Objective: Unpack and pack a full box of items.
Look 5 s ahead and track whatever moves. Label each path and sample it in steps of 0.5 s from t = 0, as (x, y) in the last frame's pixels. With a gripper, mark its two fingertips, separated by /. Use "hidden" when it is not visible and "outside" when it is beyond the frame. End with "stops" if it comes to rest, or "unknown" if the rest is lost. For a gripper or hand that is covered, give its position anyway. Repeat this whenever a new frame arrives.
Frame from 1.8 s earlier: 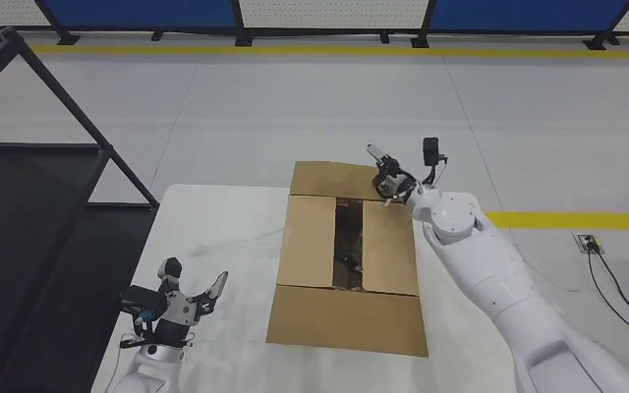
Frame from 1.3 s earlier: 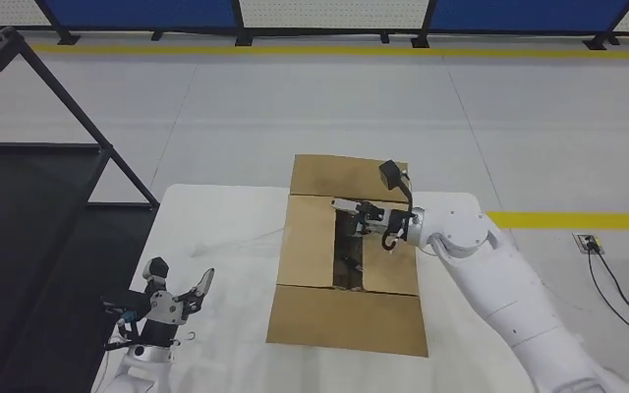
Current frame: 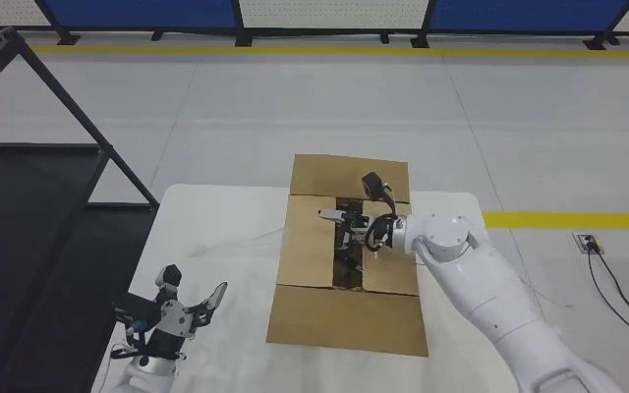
robot's left gripper: (167, 266)/(228, 285) (188, 263)/(252, 290) (213, 261)/(276, 296) (216, 246)/(279, 269) (190, 242)/(253, 252) (173, 254)/(232, 256) (173, 256)/(231, 257) (172, 252)/(231, 255) (152, 240)/(217, 246) (162, 221)/(235, 246) (262, 213)/(322, 257)
robot's right gripper: (320, 210)/(334, 237) (315, 198)/(322, 225) (287, 196)/(297, 220) (268, 212)/(282, 230) (275, 218)/(286, 234) (315, 197)/(311, 210) (335, 199)/(327, 213) (337, 205)/(330, 216) (345, 206)/(336, 217) (372, 204)/(360, 214) (456, 209)/(432, 220)

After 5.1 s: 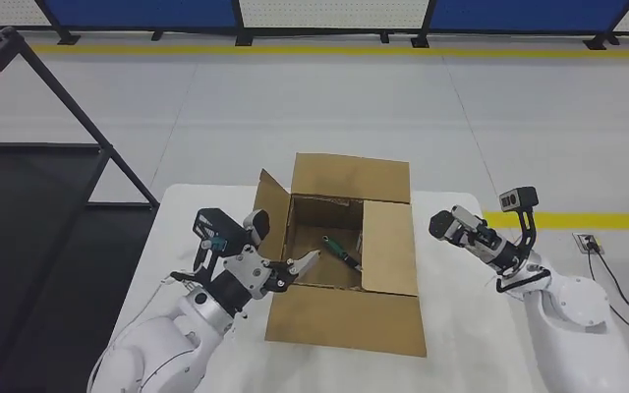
robot's left gripper: (261, 213)/(321, 256) (270, 221)/(324, 255) (332, 247)/(377, 252) (351, 251)/(394, 245) (363, 236)/(401, 227) (388, 230)/(430, 229) (419, 236)/(463, 240) (434, 234)/(477, 235) (436, 232)/(479, 232) (385, 212)/(420, 216) (311, 206)/(335, 210)
robot's right gripper: (456, 209)/(432, 220) (450, 211)/(428, 221) (472, 241)/(447, 242) (490, 254)/(460, 252) (487, 262)/(457, 256) (487, 278)/(453, 266) (509, 322)/(456, 287) (466, 311)/(441, 288) (464, 294)/(448, 280) (478, 254)/(461, 256) (476, 243)/(458, 251)

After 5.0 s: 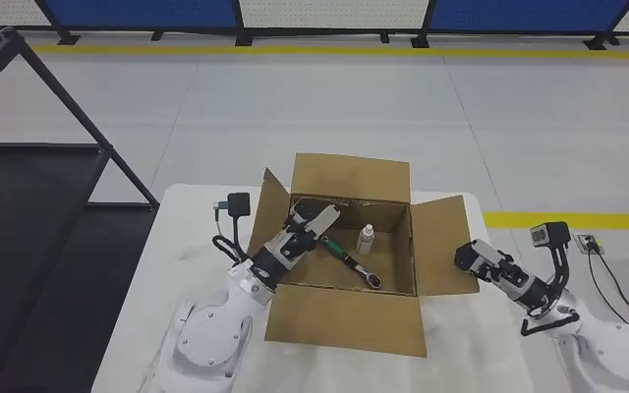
robot's left gripper: (311, 206)/(335, 210) (290, 216)/(316, 206) (267, 226)/(288, 207) (256, 234)/(274, 211) (254, 234)/(270, 211) (243, 214)/(252, 198) (191, 225)/(181, 209) stops
robot's right gripper: (476, 243)/(458, 251) (465, 236)/(456, 248) (468, 222)/(463, 240) (462, 230)/(458, 250) (446, 238)/(449, 260) (427, 227)/(435, 236) (357, 224)/(389, 225) (355, 225)/(388, 226) (342, 246)/(390, 226) (346, 235)/(385, 224) (357, 228)/(362, 226)

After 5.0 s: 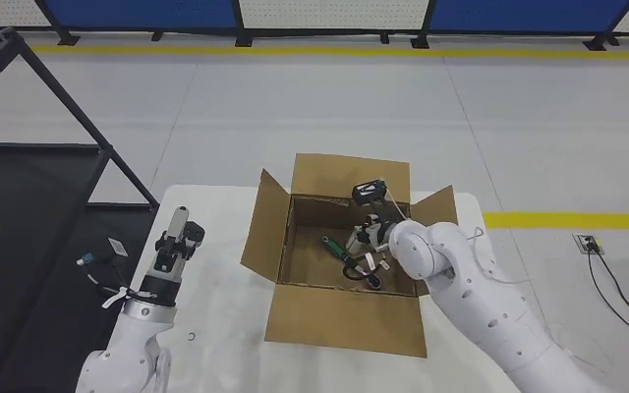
small white bottle: (358, 239) (414, 210) (458, 206) (483, 240) (482, 257) (477, 263) (473, 263) (471, 264) (469, 266) stops
robot's right gripper: (357, 228)/(362, 226) (389, 201)/(396, 199) (509, 190)/(515, 191) (510, 230)/(515, 232) (494, 253)/(499, 255) (474, 252)/(502, 260) (462, 249)/(515, 262) (458, 250)/(509, 262) (467, 248)/(514, 271) (463, 251)/(509, 275) (461, 206)/(507, 214)

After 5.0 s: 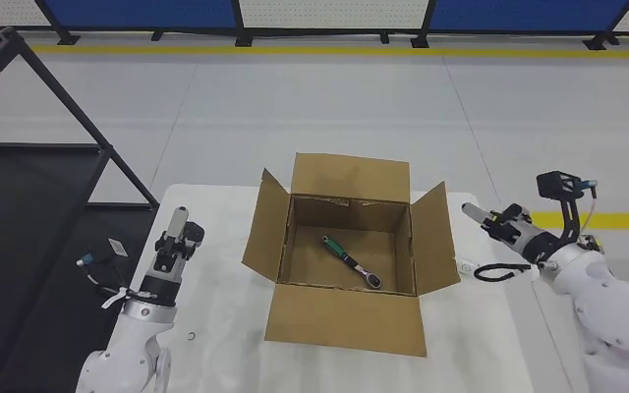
robot's left gripper: (190, 225)/(181, 209) (170, 227)/(151, 211) (157, 229)/(133, 212) (156, 229)/(131, 211) (153, 231)/(125, 214) (153, 233)/(125, 216) (149, 234)/(119, 218) (145, 234)/(114, 218) (144, 234)/(112, 218) (146, 233)/(115, 218) (151, 234)/(122, 218)
robot's right gripper: (461, 206)/(507, 214) (361, 244)/(413, 209) (325, 257)/(369, 227) (326, 263)/(369, 235) (333, 271)/(369, 247) (340, 270)/(360, 257) (341, 266)/(361, 253) (343, 271)/(362, 259) (346, 268)/(355, 262) (350, 260)/(353, 258) (343, 255)/(347, 252)

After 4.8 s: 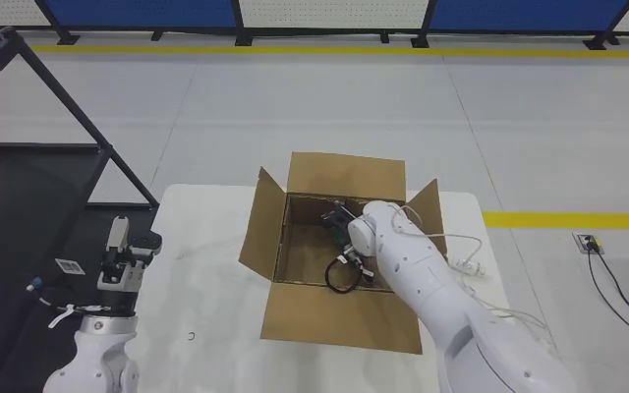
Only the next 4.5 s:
green-handled ratchet wrench: (353, 254) (349, 248) (345, 242) (370, 232) (456, 247) (489, 276) (463, 302) (457, 311) (451, 316) (448, 317)
robot's left gripper: (148, 234)/(118, 218) (157, 233)/(130, 218) (164, 234)/(139, 219) (181, 233)/(161, 218) (200, 228)/(186, 213) (209, 225)/(198, 209) (197, 223)/(183, 206) (200, 220)/(187, 204) stops
robot's right gripper: (348, 257)/(352, 255) (335, 244)/(338, 242) (331, 243)/(334, 240) (357, 228)/(361, 225) (461, 213)/(467, 212) (481, 284)/(485, 284) (451, 305)/(455, 306) (450, 314)/(454, 314) (445, 316)/(457, 316) (447, 299)/(470, 302)

